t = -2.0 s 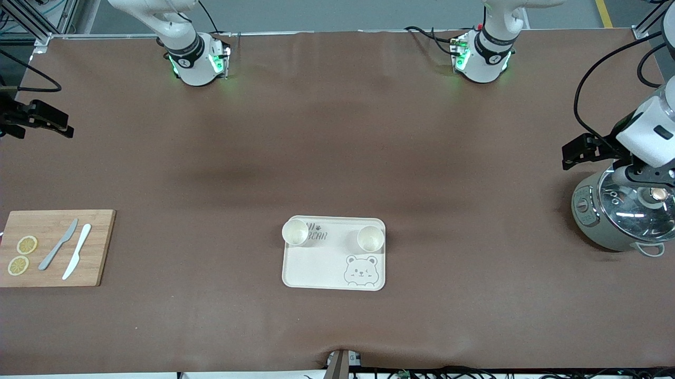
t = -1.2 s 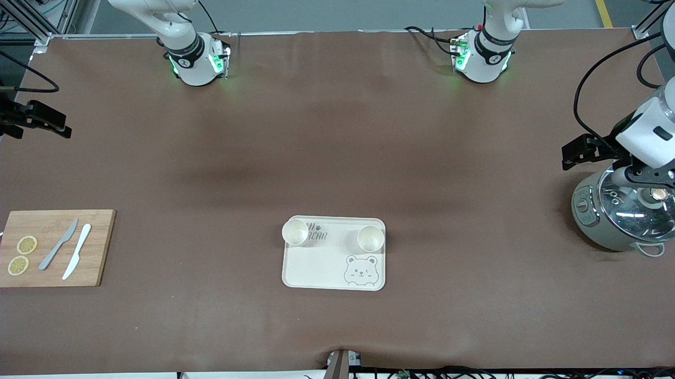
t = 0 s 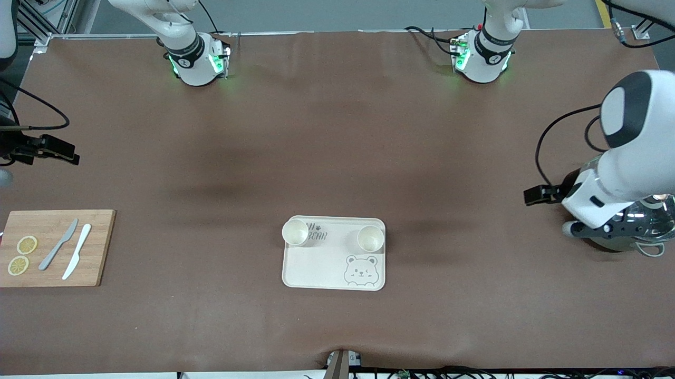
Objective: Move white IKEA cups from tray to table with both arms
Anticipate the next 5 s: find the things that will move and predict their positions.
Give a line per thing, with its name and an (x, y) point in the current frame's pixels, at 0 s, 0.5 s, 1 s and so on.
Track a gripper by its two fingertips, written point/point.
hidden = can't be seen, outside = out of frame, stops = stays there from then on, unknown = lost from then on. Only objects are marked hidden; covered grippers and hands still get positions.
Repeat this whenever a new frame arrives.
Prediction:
white cup: (295, 233) (295, 233) (295, 233) (295, 233) (295, 233) (295, 233) (295, 233) (295, 232) (280, 229) (246, 225) (206, 215)
white cup: (370, 238) (370, 238) (370, 238) (370, 238) (369, 236) (382, 228) (426, 210) (470, 186) (485, 183) (488, 193) (489, 203)
robot's left gripper: (528, 203)/(567, 202) (454, 229)/(489, 225) (391, 237)/(422, 233) (371, 235)/(395, 234) (370, 233)/(378, 233) (384, 235)/(385, 235) (441, 208)/(442, 208) (485, 180)/(487, 180) (498, 178)/(499, 178) (505, 190)/(507, 190) (497, 202)/(498, 201)
robot's right gripper: (35, 161)/(77, 161) (60, 192)/(97, 193) (94, 208)/(125, 213) (156, 211)/(185, 222) (219, 218)/(245, 233) (253, 214)/(278, 228) (271, 212)/(291, 223) (282, 221)/(287, 224) (288, 227)/(289, 228) (259, 223)/(260, 223) (191, 211)/(192, 211)

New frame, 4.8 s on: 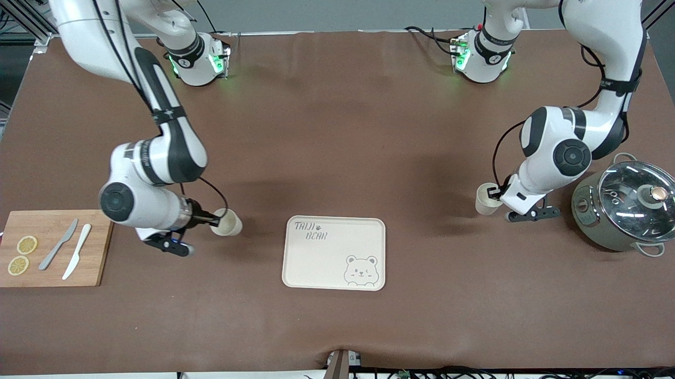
white cup: (227, 222) (177, 205) (146, 200) stops
robot's left gripper: (499, 197)/(500, 197) (495, 208)/(499, 207) (493, 214)/(518, 213) (524, 210)/(559, 206) (576, 204)/(621, 197) (608, 172)/(658, 162) (598, 147)/(644, 141) (588, 146)/(634, 141) (582, 148)/(628, 144) stops
robot's right gripper: (215, 218)/(216, 219) (160, 202)/(160, 202) (129, 199)/(130, 199) (131, 199)/(133, 199) (111, 204)/(133, 202) (37, 218)/(75, 213) (6, 173)/(50, 166) (4, 128)/(50, 121) stops

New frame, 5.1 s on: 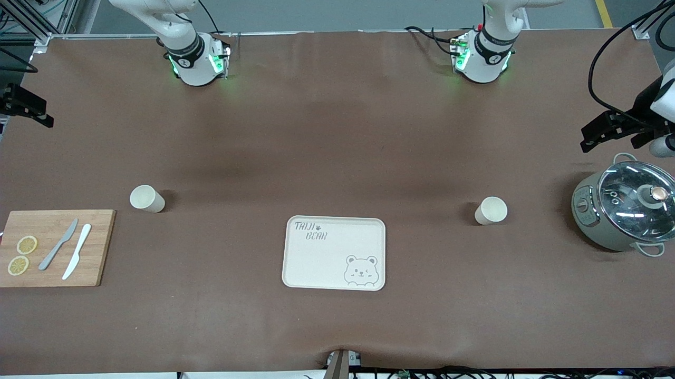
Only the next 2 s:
robot's left gripper: (584, 149)/(631, 145) (581, 156)/(627, 153) (582, 156)/(628, 153) (575, 156)/(621, 153) (572, 155)/(619, 153)

